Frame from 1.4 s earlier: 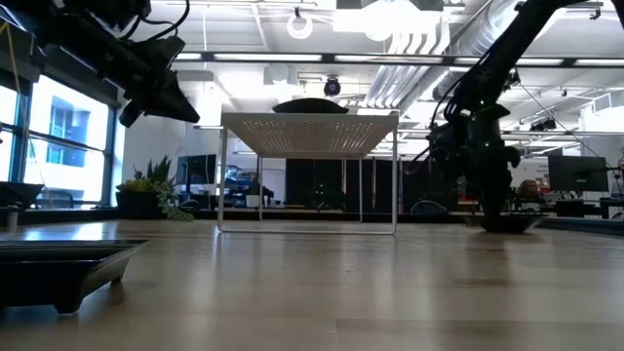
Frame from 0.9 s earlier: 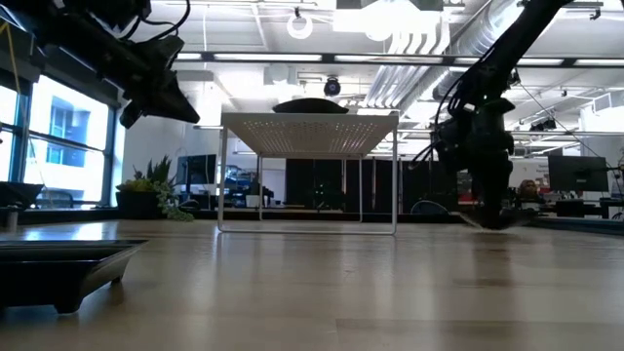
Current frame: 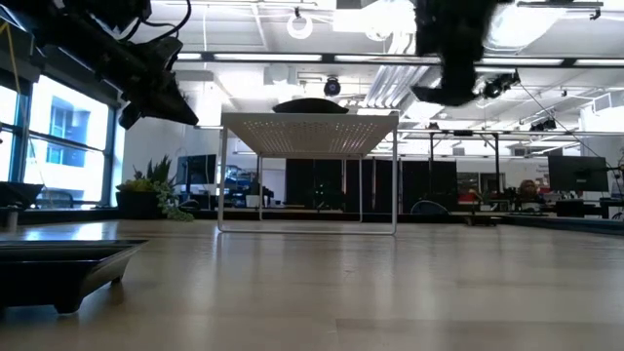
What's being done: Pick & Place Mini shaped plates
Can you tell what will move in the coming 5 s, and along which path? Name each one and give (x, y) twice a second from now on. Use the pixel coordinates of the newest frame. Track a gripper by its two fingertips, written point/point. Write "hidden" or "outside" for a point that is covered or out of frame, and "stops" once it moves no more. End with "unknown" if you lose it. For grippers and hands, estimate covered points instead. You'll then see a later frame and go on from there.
black shallow mini dish: (446, 96) (404, 94) (362, 93) (320, 92) (316, 93) (313, 94) (316, 95) (318, 99) hidden hidden hidden
robot's right gripper: (444, 100)/(444, 100) (368, 56)/(368, 57) (338, 80)/(338, 81) (322, 90)/(322, 90) (317, 88)/(317, 89) (315, 94)/(315, 94) (319, 93)/(319, 93) (315, 89)/(313, 94) (315, 53)/(315, 53) (312, 28)/(312, 29) (402, 43)/(402, 43)

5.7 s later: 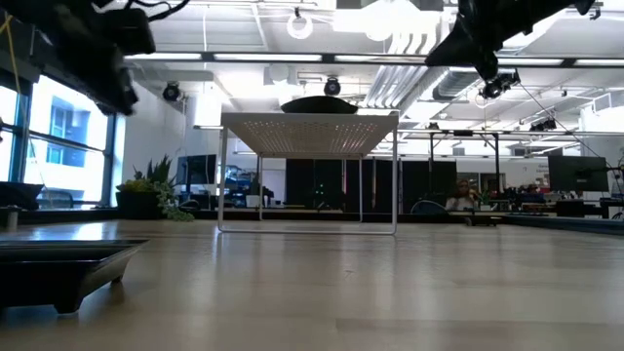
glossy black angular mini dish: hidden hidden hidden hidden hidden hidden (31, 11) (149, 18) (226, 21) (269, 36) (293, 53)
robot's left gripper: (131, 114)/(130, 114) outside outside outside outside outside outside (150, 33)/(150, 33) (217, 27)/(217, 27) (264, 42)/(264, 42) (278, 64)/(278, 64)

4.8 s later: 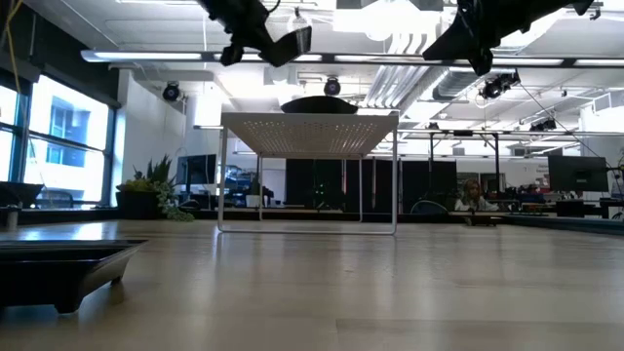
glossy black angular mini dish: (288, 47) (300, 61) (307, 85) (307, 98) (305, 101) hidden hidden hidden hidden hidden hidden
robot's left gripper: (277, 53)/(277, 53) (289, 65)/(289, 65) (294, 91)/(294, 91) (291, 101)/(291, 101) (300, 98)/(300, 98) (301, 106)/(301, 106) (303, 114)/(303, 114) (301, 114)/(303, 113) (299, 96)/(302, 93) (304, 79)/(304, 79) (236, 70)/(236, 70)
robot's right gripper: (422, 57)/(422, 57) (422, 57)/(422, 58) (422, 58)/(422, 58) (422, 58)/(422, 58) (422, 58)/(422, 58) (422, 58)/(422, 58) (422, 58)/(422, 58) (422, 58)/(422, 58) (422, 58)/(422, 58) (428, 64)/(428, 64) (518, 75)/(516, 79)

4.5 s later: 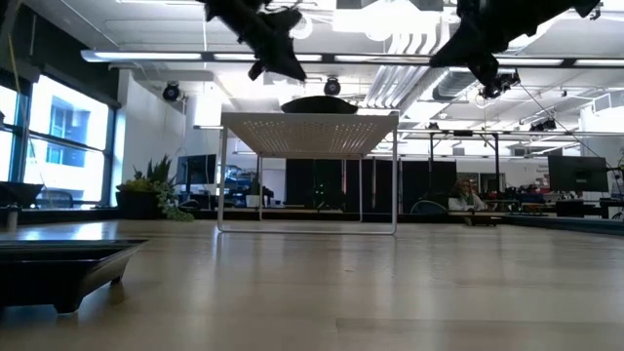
robot's left gripper: (304, 79)/(304, 79) (236, 70)/(236, 70) (195, 82)/(195, 82) (193, 90)/(193, 90) (192, 92)/(192, 92) (193, 91)/(193, 91) (187, 103)/(187, 103) stops
robot's right gripper: (428, 64)/(428, 64) (518, 75)/(516, 79) outside outside outside outside outside outside outside outside outside

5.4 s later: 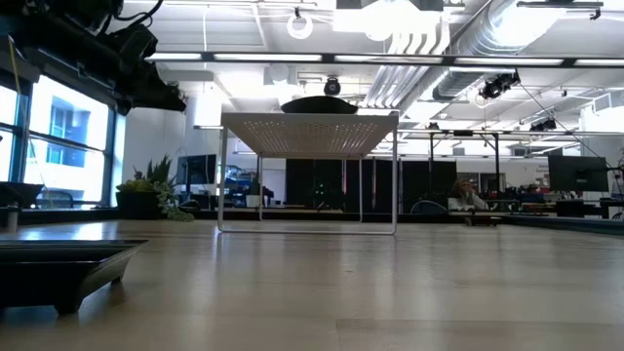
black rounded mini plate: hidden hidden (523, 13) (449, 40) (357, 75) (321, 96) (322, 102) stops
robot's right gripper: outside outside outside (419, 45)/(419, 46) (340, 77)/(340, 77) (331, 100)/(331, 101) (326, 95)/(327, 102) (305, 49)/(305, 50) (356, 59)/(356, 60) (415, 109)/(415, 109) (446, 156)/(449, 158)

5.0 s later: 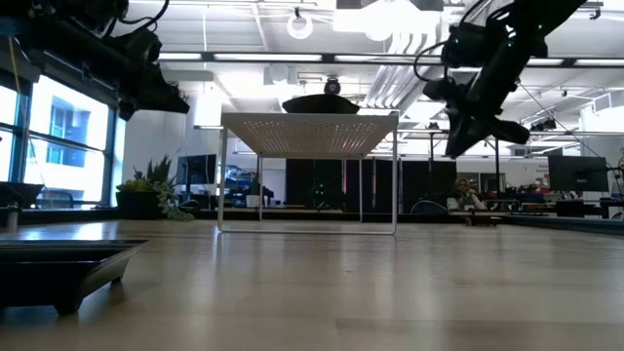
black square mini dish: (483, 220) (483, 220) (483, 220) (483, 220) (481, 220) (478, 219) (476, 219) (447, 173) (402, 98) (363, 60) (334, 79)
robot's right gripper: (446, 156)/(449, 158) (464, 164)/(478, 168) (464, 166)/(470, 167) (466, 180)/(471, 179) (487, 207)/(486, 202) (486, 223)/(483, 217) (480, 218)/(480, 218) (469, 200)/(469, 200) (432, 98)/(432, 98) (334, 39)/(334, 39) (305, 58)/(305, 58)

